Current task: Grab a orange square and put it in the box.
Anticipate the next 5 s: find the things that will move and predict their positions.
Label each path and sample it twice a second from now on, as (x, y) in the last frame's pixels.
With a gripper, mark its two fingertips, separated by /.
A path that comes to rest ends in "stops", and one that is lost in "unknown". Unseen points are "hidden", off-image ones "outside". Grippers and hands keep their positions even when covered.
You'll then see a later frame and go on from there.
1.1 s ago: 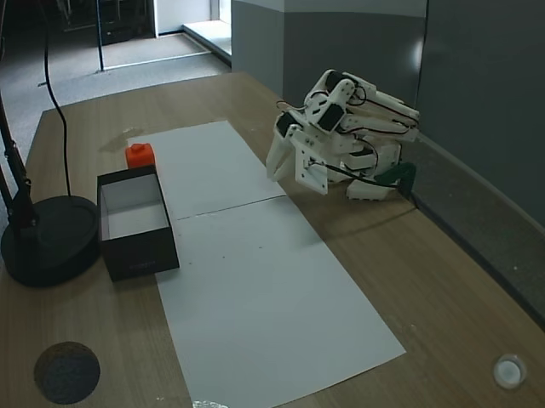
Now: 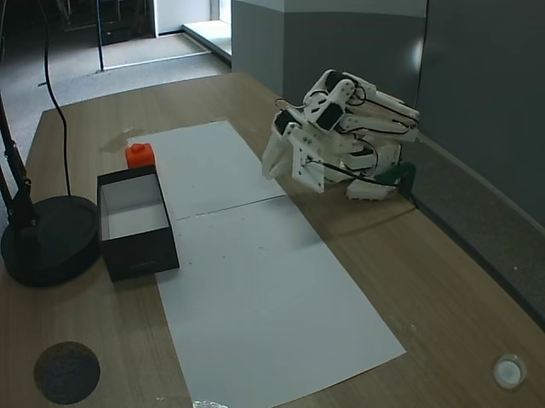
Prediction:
orange cube: (141, 160) (141, 160) (141, 160) (141, 160) (141, 160) (141, 160) (141, 160) (141, 160) (145, 159) (142, 134) (136, 114)
white robot gripper: (265, 176)/(269, 178) (229, 71)/(250, 116) (211, 86)/(248, 105) (167, 96)/(207, 112) (130, 107)/(172, 121) (122, 122)/(166, 135) (113, 137)/(160, 150) (111, 150)/(155, 161) (129, 153)/(158, 159) (129, 125)/(155, 130) (123, 102)/(152, 106)

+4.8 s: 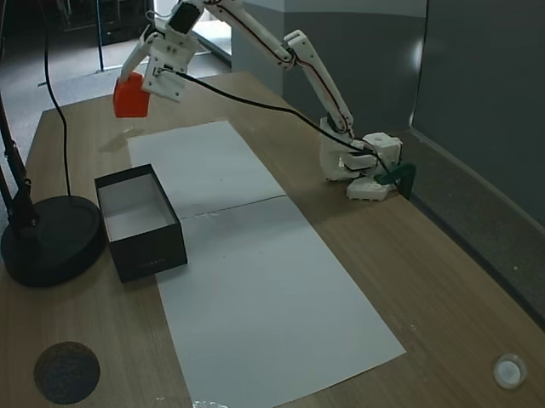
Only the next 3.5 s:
orange cube: (131, 96) (143, 142) (146, 171) (142, 190) (141, 205) (139, 215) stops
white robot gripper: (120, 82)/(146, 88) (129, 132)/(159, 133) (130, 163)/(161, 162) (127, 183)/(158, 181) (123, 187)/(158, 187) (138, 157)/(171, 160) (225, 62)/(230, 66) (264, 83)/(266, 89)

